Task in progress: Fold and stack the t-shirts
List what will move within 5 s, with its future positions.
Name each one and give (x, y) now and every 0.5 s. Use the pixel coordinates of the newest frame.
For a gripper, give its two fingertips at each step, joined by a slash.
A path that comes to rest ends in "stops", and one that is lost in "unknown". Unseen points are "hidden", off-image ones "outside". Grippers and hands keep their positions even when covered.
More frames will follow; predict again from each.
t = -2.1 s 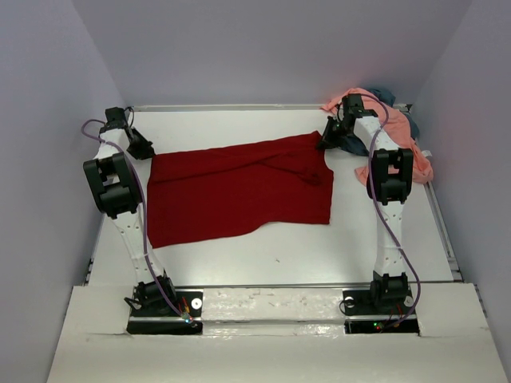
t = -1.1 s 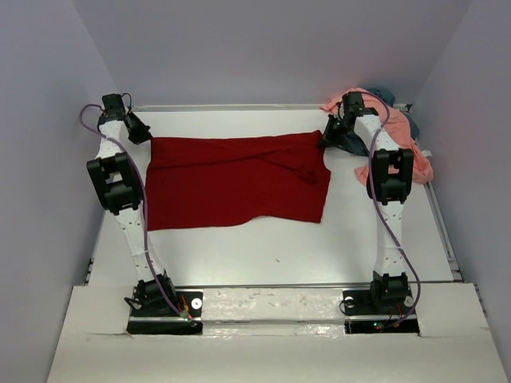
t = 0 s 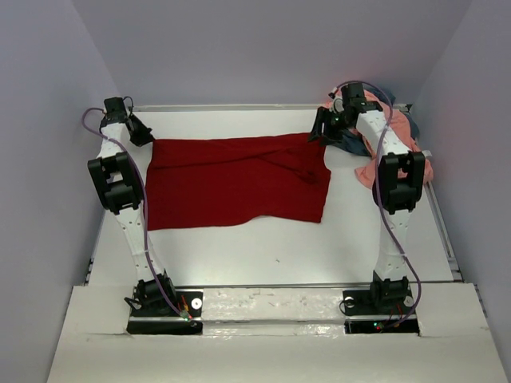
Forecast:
robot's left gripper: (154, 139)/(154, 139) (155, 141)/(155, 141) (155, 141)/(155, 141) (155, 141)/(155, 141) (155, 141)/(155, 141) (156, 142)/(156, 142) (157, 142)/(157, 142) (157, 142)/(157, 142) (158, 142)/(158, 142) (152, 121)/(156, 117) (189, 134)/(193, 130)
robot's right gripper: (307, 141)/(318, 145) (286, 154)/(296, 155) (285, 145)/(294, 147) (284, 152)/(292, 154) (281, 155)/(288, 157) (283, 160)/(285, 160) (282, 159)/(286, 160) (272, 171)/(284, 176) (273, 166)/(284, 172) (297, 154)/(307, 162) (295, 166)/(305, 173)

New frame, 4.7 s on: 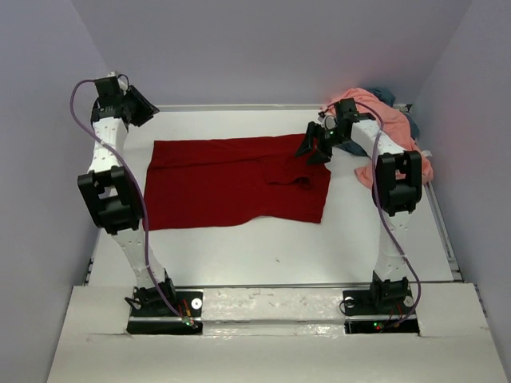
robot's left gripper: (153, 115)/(158, 110) (229, 139)/(234, 136) (259, 148)/(264, 145) (275, 161)/(279, 159) (269, 180)/(274, 178) (269, 181)/(275, 179) (267, 181)/(273, 179) (270, 182)/(274, 181) stops
robot's right gripper: (295, 156)/(305, 164) (295, 167)/(305, 175) (301, 171)/(311, 179) (304, 175)/(314, 183) (304, 174)/(313, 182) (304, 176)/(312, 184) (309, 181)/(309, 181) (306, 173)/(311, 177) (305, 176)/(314, 183) (311, 174)/(315, 180) (310, 183)/(314, 189)

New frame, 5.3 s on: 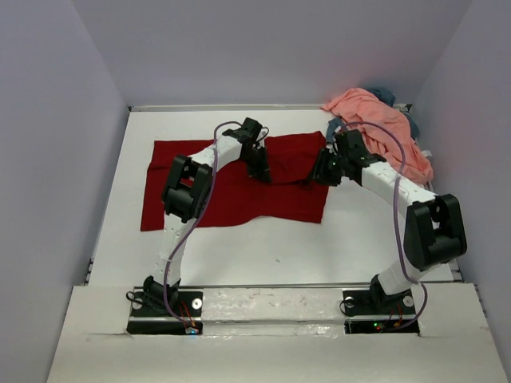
robot's left gripper: (272, 182)/(272, 182) (270, 182)/(270, 182) (268, 181)/(268, 181) (267, 181)/(267, 181) (265, 179)/(265, 179) (264, 179)/(264, 179) (264, 179)/(264, 179) (265, 179)/(265, 179) (265, 178)/(265, 178) (254, 163)/(268, 158) (232, 162)/(243, 156)
robot's right gripper: (309, 178)/(318, 181) (327, 194)/(336, 196) (314, 184)/(322, 185) (304, 184)/(313, 184) (306, 187)/(307, 187) (313, 182)/(313, 182) (317, 176)/(317, 176) (317, 173)/(317, 173) (306, 191)/(326, 192) (313, 169)/(333, 174) (317, 178)/(333, 187)

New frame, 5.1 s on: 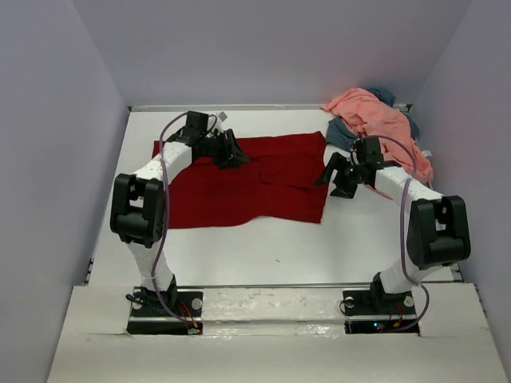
robot's left gripper: (242, 165)/(250, 161) (272, 169)/(272, 169) (291, 177)/(291, 177) (294, 189)/(294, 189) stops
robot's right gripper: (315, 183)/(330, 193) (318, 192)/(330, 205) (315, 197)/(325, 210) (311, 192)/(320, 205) (308, 196)/(316, 209) (302, 210)/(312, 223) (306, 210)/(316, 221) (307, 204)/(319, 213) (321, 198)/(333, 208) (313, 188)/(322, 200) (311, 189)/(318, 202)

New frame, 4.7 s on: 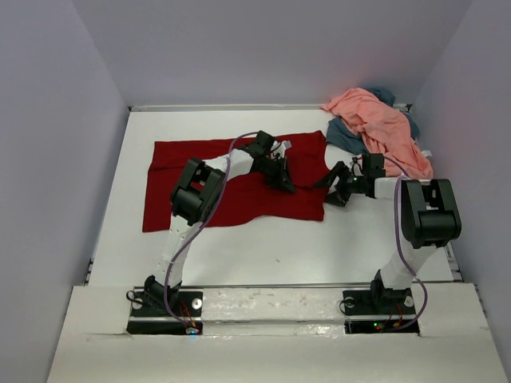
robot's left gripper: (295, 192)/(295, 192) (294, 191)/(294, 191) (294, 190)/(294, 190) (294, 190)/(294, 190) (294, 189)/(294, 189) (291, 185)/(292, 185) (289, 184)/(290, 184) (289, 184)/(290, 184) (282, 177)/(283, 177) (276, 173)/(276, 173) (276, 173)/(276, 173)
robot's right gripper: (313, 186)/(321, 198) (310, 194)/(316, 208) (310, 196)/(314, 211) (311, 201)/(312, 204) (310, 187)/(310, 187) (305, 164)/(306, 166) (302, 150)/(304, 162) (301, 144)/(309, 153) (294, 174)/(305, 177) (298, 191)/(310, 194) (294, 182)/(306, 184)

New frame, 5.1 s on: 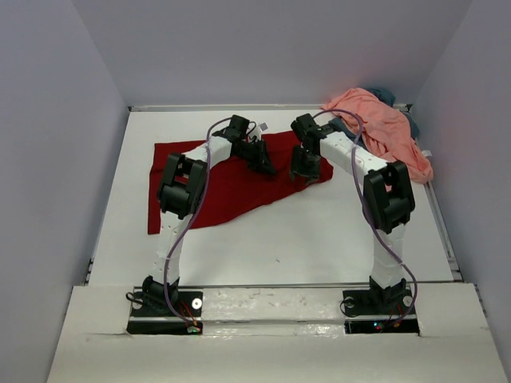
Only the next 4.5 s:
robot's left gripper: (275, 173)/(276, 172) (274, 171)/(274, 171) (272, 171)/(273, 171) (264, 170)/(265, 170) (232, 171)/(233, 171) (179, 182)/(190, 174) (167, 228)/(178, 214) (144, 241)/(152, 223) (136, 243)/(142, 225) (138, 243)/(143, 225)
robot's right gripper: (294, 181)/(306, 183) (298, 182)/(304, 183) (301, 185)/(301, 185) (307, 167)/(307, 167) (318, 188)/(318, 188) (319, 187)/(319, 187) (317, 187)/(317, 187) (316, 185)/(316, 185) (312, 182)/(312, 182) (312, 180)/(312, 180)

